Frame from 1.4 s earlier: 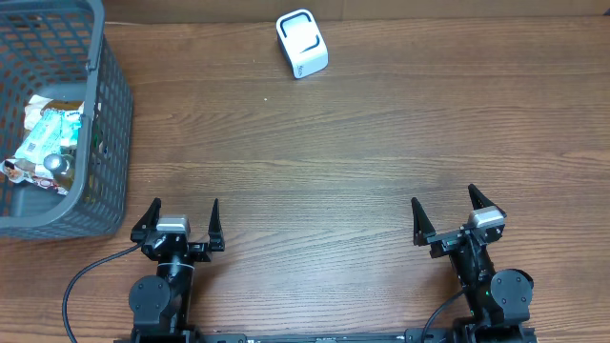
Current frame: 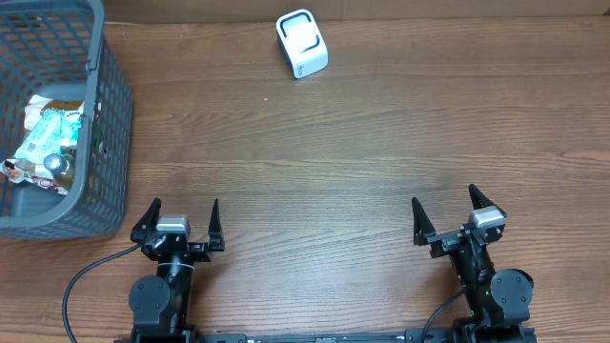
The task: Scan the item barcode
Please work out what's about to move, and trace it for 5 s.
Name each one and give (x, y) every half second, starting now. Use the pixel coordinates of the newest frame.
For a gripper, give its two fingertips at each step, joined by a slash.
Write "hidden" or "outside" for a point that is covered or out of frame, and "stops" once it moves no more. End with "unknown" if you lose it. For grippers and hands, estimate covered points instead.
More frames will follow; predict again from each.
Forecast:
robot's left gripper: (161, 200)/(213, 201) (162, 200)/(213, 201) (162, 200)/(213, 201) (161, 200)/(213, 201) (161, 200)/(213, 201) (161, 200)/(213, 201) (166, 190)/(221, 199) (158, 207)/(217, 222) (157, 186)/(207, 192) (165, 166)/(220, 169) (167, 163)/(222, 166)

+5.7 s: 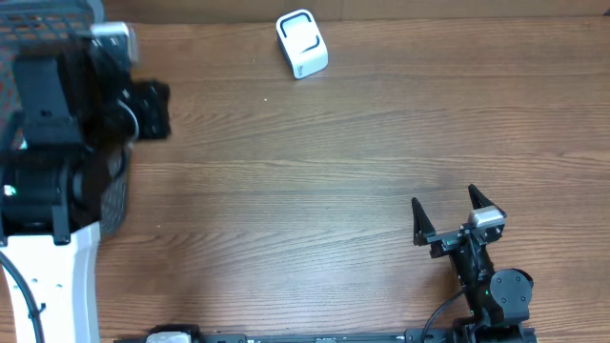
robot's left gripper: (141, 91)/(164, 89) (34, 55)/(91, 42) outside/(32, 53) outside/(12, 64) outside/(41, 102) (19, 162)/(62, 139) (42, 170)/(82, 148) (50, 175)/(90, 152) (57, 176)/(91, 157) (62, 176)/(90, 159) (67, 171)/(86, 160)

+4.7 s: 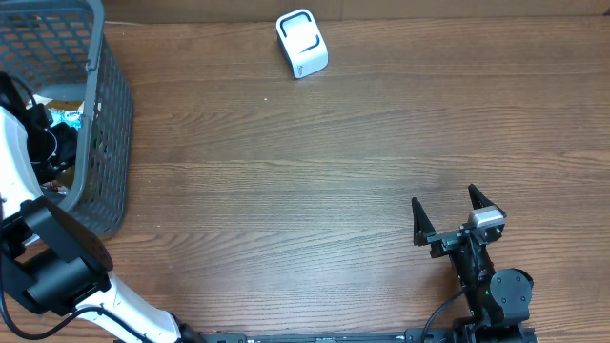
yellow bottle with silver cap: (64, 170) (64, 167) (59, 153) (30, 85) (116, 87) (195, 99) (255, 121) (298, 137) (316, 145) (321, 146) (331, 155)
small teal tissue pack: (71, 128) (71, 127) (72, 123) (72, 113) hidden hidden (72, 113) stops
robot's left gripper: (61, 175)/(89, 159) (69, 169)/(85, 159) (52, 152)/(67, 143) (2, 90)/(19, 80) (83, 69)/(99, 62) (165, 99)/(183, 96) (238, 113)/(254, 112) (279, 125)/(293, 124) (297, 133)/(313, 134) (306, 134)/(322, 135) (318, 141)/(333, 143)

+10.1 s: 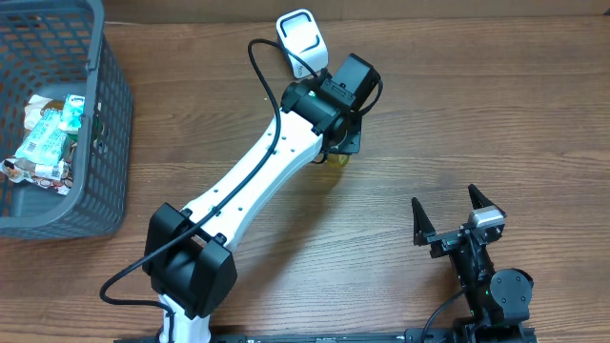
yellow bottle with silver cap: (338, 152) (341, 157) (338, 166) (335, 174) stops
robot's left gripper: (326, 139)/(341, 140) (328, 148)/(343, 147) (327, 156)/(342, 156) (325, 164)/(339, 164) (325, 164)/(340, 163) (323, 170)/(338, 170) (313, 171)/(348, 170) (316, 132)/(359, 133) (269, 92)/(318, 91) (222, 93)/(274, 88) (213, 91)/(266, 90)

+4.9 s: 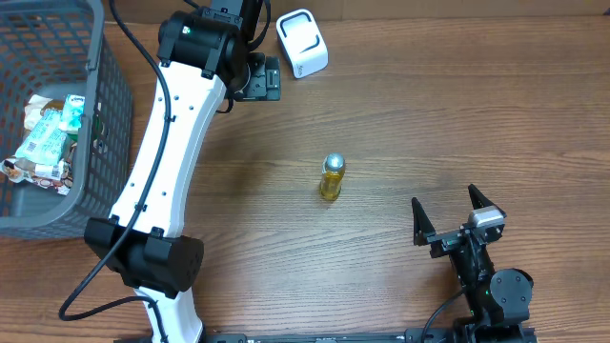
small teal tissue pack: (72, 113) (72, 113) hidden hidden hidden (72, 113) (72, 113) (72, 112) (67, 106) (63, 99) (36, 87)
robot's left gripper: (214, 91)/(267, 89) (222, 95)/(241, 95) (219, 93)/(219, 93) (128, 41)/(139, 40) outside/(43, 38) (17, 118)/(59, 101) (48, 122)/(87, 111) (69, 135)/(104, 123) (77, 134)/(102, 126) (60, 119)/(86, 110) (1, 94)/(31, 77)

